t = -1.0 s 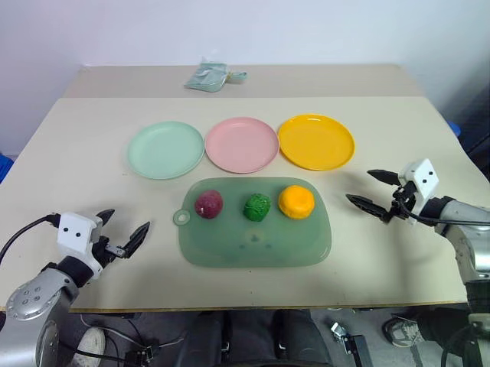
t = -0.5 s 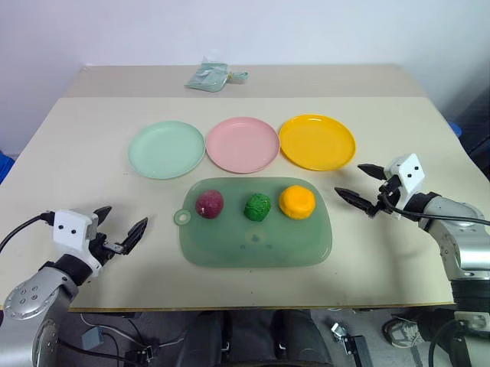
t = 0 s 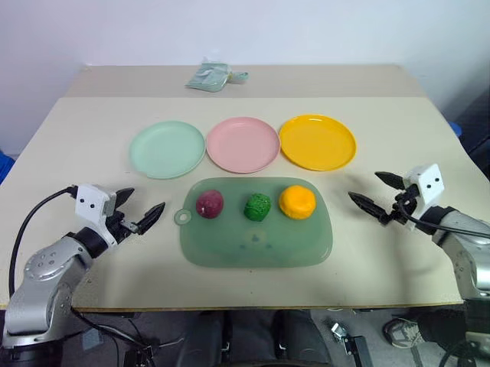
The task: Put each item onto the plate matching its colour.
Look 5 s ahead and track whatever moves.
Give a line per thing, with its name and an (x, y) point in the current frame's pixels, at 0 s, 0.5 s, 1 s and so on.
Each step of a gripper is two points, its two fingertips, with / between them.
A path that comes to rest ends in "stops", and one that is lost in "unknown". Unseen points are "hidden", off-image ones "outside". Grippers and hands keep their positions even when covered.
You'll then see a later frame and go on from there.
purple round onion: (210, 204) (210, 204) (219, 173) (227, 135) (234, 146) (234, 149) (234, 150) (234, 150) (230, 150) (227, 151) (224, 151)
green toy cabbage: (257, 207) (257, 207) (263, 207) (267, 207) (267, 206) (267, 206) (230, 167) (174, 151) (162, 150) (160, 150) (156, 151)
yellow-orange round fruit: (297, 202) (297, 202) (303, 203) (306, 203) (307, 203) (307, 203) (307, 203) (307, 203) (304, 200) (315, 166) (324, 144)
left gripper: (135, 188)/(165, 203) (180, 193)/(202, 218) (200, 163)/(222, 185) (215, 127)/(237, 141) (224, 138)/(246, 148) (262, 179)/(276, 208) (227, 154)/(243, 169) (166, 142)/(192, 144) (180, 150)/(205, 169) (216, 181)/(238, 210) (227, 196)/(250, 227)
right gripper: (374, 173)/(348, 192) (367, 185)/(345, 209) (355, 188)/(334, 215) (344, 185)/(324, 215) (340, 177)/(318, 206) (340, 181)/(318, 210) (342, 181)/(319, 210) (332, 176)/(311, 204) (317, 185)/(298, 206) (324, 155)/(303, 167) (332, 134)/(310, 141)

